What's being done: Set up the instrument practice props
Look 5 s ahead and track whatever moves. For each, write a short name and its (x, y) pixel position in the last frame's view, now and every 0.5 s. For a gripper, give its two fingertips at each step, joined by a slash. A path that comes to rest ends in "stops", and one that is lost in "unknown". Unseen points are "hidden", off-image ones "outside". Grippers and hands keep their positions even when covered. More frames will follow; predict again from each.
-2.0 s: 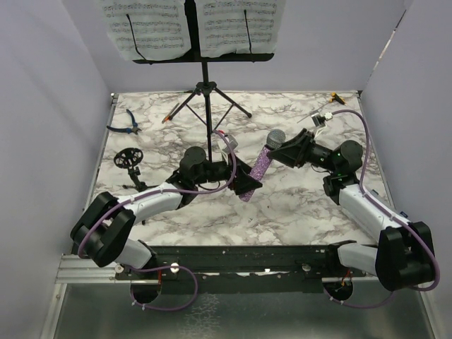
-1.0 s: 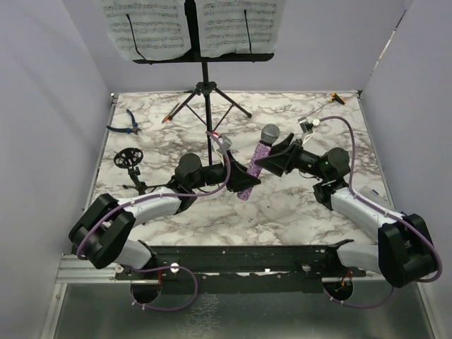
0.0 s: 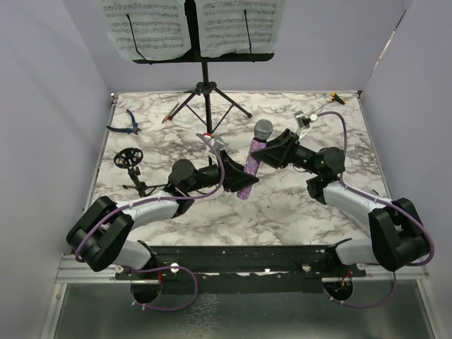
purple glitter microphone: (254, 158) (258, 160) (259, 160) (259, 161) (258, 160) (259, 159) (260, 158) (263, 154) (273, 143) (277, 140) (282, 138)
small black tripod mic stand with shock mount: (138, 179) (138, 179) (138, 179) (138, 179) (138, 179) (139, 179) (143, 178) (156, 175) (183, 174) (200, 163) (225, 158)
robot's left gripper: (257, 173)/(259, 178) (244, 159)/(250, 171) (196, 136)/(216, 137) (131, 157)/(158, 147) (117, 174)/(141, 162) (129, 172)/(140, 167) (131, 170)/(141, 166) (140, 159)/(151, 158) (166, 155)/(176, 158) (182, 147)/(189, 154) (198, 131)/(204, 139)
robot's right gripper: (251, 152)/(251, 148) (254, 153)/(255, 149) (255, 156)/(258, 152) (254, 155)/(257, 151) (254, 155)/(257, 151) (254, 154)/(257, 150) (254, 153)/(258, 149) (257, 149)/(261, 144) (267, 138)/(273, 133) (272, 134)/(278, 131) (278, 132)/(284, 129)

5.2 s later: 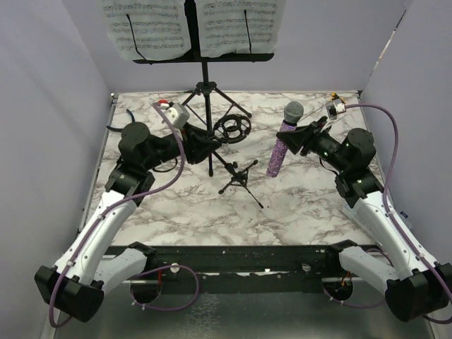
purple glitter microphone: (284, 138) (291, 139) (296, 139) (297, 137) (296, 137) (294, 137) (293, 137) (291, 135) (288, 133) stops
small black tripod mic stand with shock mount: (235, 156) (242, 155) (248, 155) (250, 155) (250, 157) (250, 158) (248, 165) (247, 169) stops
robot's left gripper: (215, 134)/(221, 141) (239, 130)/(245, 138) (245, 133)/(250, 142) (247, 127)/(257, 145) (250, 118)/(264, 140) (253, 125)/(257, 130) (246, 150)/(249, 153) (245, 148)/(252, 157) (247, 131)/(261, 151) (229, 131)/(243, 141) (191, 130)/(207, 131)
robot's right gripper: (279, 132)/(285, 129) (288, 133)/(295, 129) (292, 134)/(299, 129) (292, 132)/(299, 127) (291, 132)/(298, 127) (290, 132)/(297, 127) (288, 132)/(295, 127) (287, 129)/(294, 125) (284, 128)/(291, 123) (280, 130)/(286, 126) (281, 130)/(287, 127)

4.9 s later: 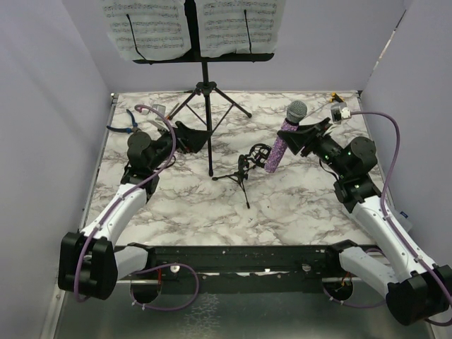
purple glitter microphone: (285, 136) (287, 133) (290, 128) (290, 122) (286, 121) (283, 120) (277, 121) (275, 126) (274, 130) (272, 136) (270, 143)
robot's left gripper: (196, 130)/(211, 132) (175, 140)/(196, 138) (171, 144)/(193, 141) stops
robot's right gripper: (281, 129)/(287, 126) (285, 126)/(291, 124) (291, 118)/(297, 118) (290, 112)/(296, 112) (286, 113)/(292, 113) (283, 111)/(290, 110) (272, 116)/(279, 113) (269, 124)/(275, 119) (268, 129)/(273, 124) (267, 134)/(273, 129) (266, 140)/(271, 136)

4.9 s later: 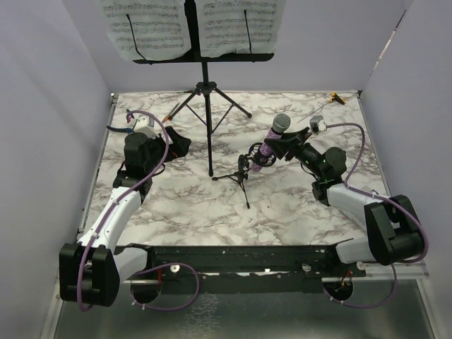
robot's left gripper: (170, 145)/(190, 140) (170, 144)/(190, 140) (170, 145)/(190, 140) (171, 146)/(190, 141) (173, 145)/(192, 141) (180, 145)/(198, 142) (179, 148)/(198, 145) (177, 148)/(201, 147) (172, 146)/(196, 144) (166, 148)/(190, 147) (155, 154)/(180, 152)
robot's right gripper: (266, 138)/(271, 134) (264, 145)/(269, 141) (264, 146)/(272, 140) (271, 137)/(287, 129) (278, 129)/(297, 123) (282, 123)/(303, 120) (288, 109)/(309, 110) (316, 116)/(334, 125) (324, 145)/(342, 157) (316, 155)/(338, 159) (313, 162)/(336, 163)

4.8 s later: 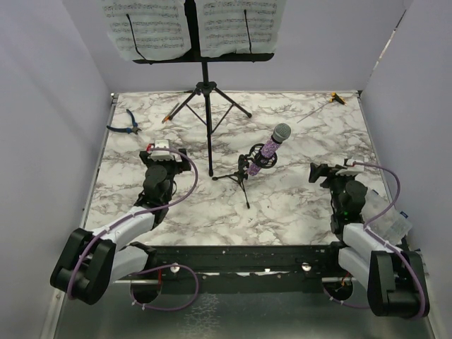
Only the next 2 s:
robot's left gripper: (159, 150)/(185, 149) (147, 162)/(171, 161) stops
robot's right gripper: (313, 162)/(336, 164) (315, 161)/(339, 163) (316, 159)/(340, 162) (315, 151)/(339, 153) (315, 151)/(339, 154)

